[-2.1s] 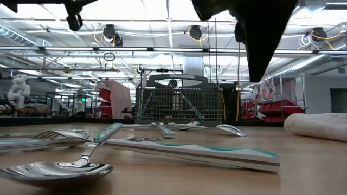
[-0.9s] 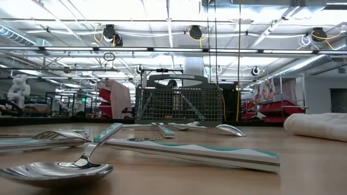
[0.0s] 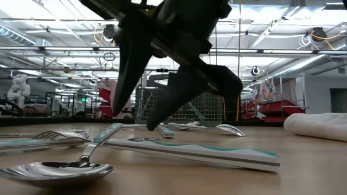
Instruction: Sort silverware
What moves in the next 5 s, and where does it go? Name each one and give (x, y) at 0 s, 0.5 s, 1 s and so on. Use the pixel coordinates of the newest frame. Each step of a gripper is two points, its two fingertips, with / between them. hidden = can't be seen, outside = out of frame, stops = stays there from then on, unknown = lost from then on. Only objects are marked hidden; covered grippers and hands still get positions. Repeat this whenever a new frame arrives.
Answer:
large spoon with teal and white handle: (70, 157) (70, 157) (70, 157) (92, 152) (178, 109) (182, 8) (227, 26) (219, 48) (218, 56) (233, 43) (253, 43)
fork with teal and white handle: (159, 150) (160, 150) (160, 150) (165, 150) (184, 150) stops
robot's right gripper: (115, 112)/(144, 124) (108, 109)/(137, 123) (108, 123)/(136, 134) (107, 137)/(126, 143) (118, 126)/(118, 126) (175, 17)/(175, 17) (209, 36)/(209, 36) (214, 60)/(214, 60) (212, 68)/(212, 68) (222, 54)/(222, 54) (253, 61)/(253, 61)

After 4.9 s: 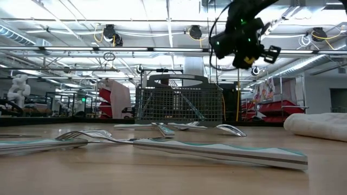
large spoon with teal and white handle: (255, 42) (238, 51) (229, 56) (229, 56) (229, 57) (228, 56) (233, 61) (229, 69) (229, 76) (229, 84) (228, 99)
robot's left gripper: outside outside outside outside outside outside outside outside outside stops
robot's right gripper: (253, 59)/(253, 59) (234, 66)/(234, 66) (220, 66)/(220, 66) (226, 68)/(226, 68) (222, 69)/(222, 69) (220, 67)/(220, 67) (226, 72)/(226, 72) (221, 78)/(221, 78) (223, 88)/(223, 88) (224, 90)/(220, 88) (224, 90)/(216, 86)

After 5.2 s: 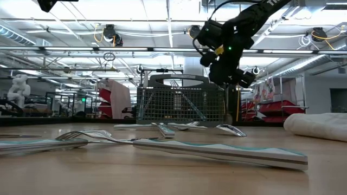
large spoon with teal and white handle: (228, 106) (233, 122) (234, 123) (235, 125) (236, 126) (236, 126) (238, 126) (240, 111) (227, 72) (208, 51) (212, 60)
robot's left gripper: (79, 1)/outside (79, 2)/outside (80, 5)/outside (80, 5)/outside (79, 6)/outside (79, 7)/outside (78, 8)/outside (78, 9)/outside (78, 9)/outside (79, 10)/(80, 1) (79, 10)/(81, 2)
robot's right gripper: (226, 87)/(218, 82) (250, 78)/(248, 72) (243, 88)/(250, 89) (230, 98)/(239, 100) (230, 115)/(241, 118) (231, 119)/(241, 121) (235, 134)/(241, 135) (241, 126)/(242, 126) (223, 70)/(223, 70) (198, 53)/(198, 53) (211, 64)/(211, 64)

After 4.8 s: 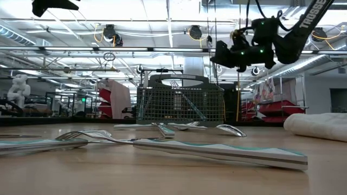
large spoon with teal and white handle: (213, 58) (210, 64) (208, 70) (211, 98) stops
robot's left gripper: (79, 10)/(81, 1) (79, 11)/(81, 4) (79, 11)/(81, 4) (79, 11)/(81, 3) (79, 9)/outside outside outside outside outside outside outside
robot's right gripper: (211, 60)/(211, 60) (208, 67)/(208, 67) (206, 75)/(207, 75) (204, 75)/(208, 78) (206, 29)/(206, 37) outside outside outside outside outside outside

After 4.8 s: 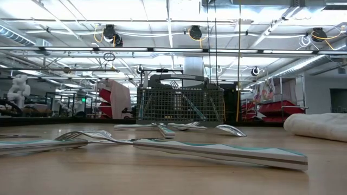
robot's left gripper: outside outside outside outside outside (93, 21)/(89, 8) (94, 28)/(91, 15) (94, 31)/(91, 18) (94, 37)/(91, 24) (93, 44)/(91, 32) (93, 45)/(91, 34)
robot's right gripper: outside outside outside outside outside (261, 6)/(258, 13) (219, 24)/(219, 29) (223, 86)/(224, 89) (210, 96)/(214, 100) (206, 104)/(212, 108) (205, 128)/(212, 130)

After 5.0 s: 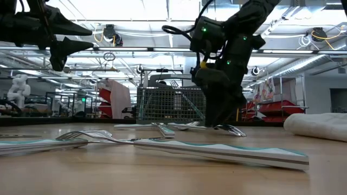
spoon with teal and white handle: (208, 129) (209, 128) (207, 108) (220, 74) (248, 61) (245, 62) (233, 65) (226, 67) (226, 69) (219, 76) (220, 67)
robot's left gripper: (93, 45)/(91, 34) (93, 46)/(91, 34) (93, 46)/(91, 34) (93, 45)/(91, 34) (94, 30)/(91, 18) (94, 25)/(91, 12) (94, 25)/(91, 12) (94, 25)/(91, 13) (94, 27)/(91, 14) (89, 5)/outside outside
robot's right gripper: (205, 128)/(212, 130) (217, 141)/(218, 142) (211, 118)/(211, 118) (215, 71)/(215, 71) (260, 69)/(260, 69) (249, 54)/(249, 54) (239, 62)/(239, 62) (229, 63)/(229, 63) (230, 63)/(230, 63) (222, 71)/(222, 71) (225, 58)/(225, 58)

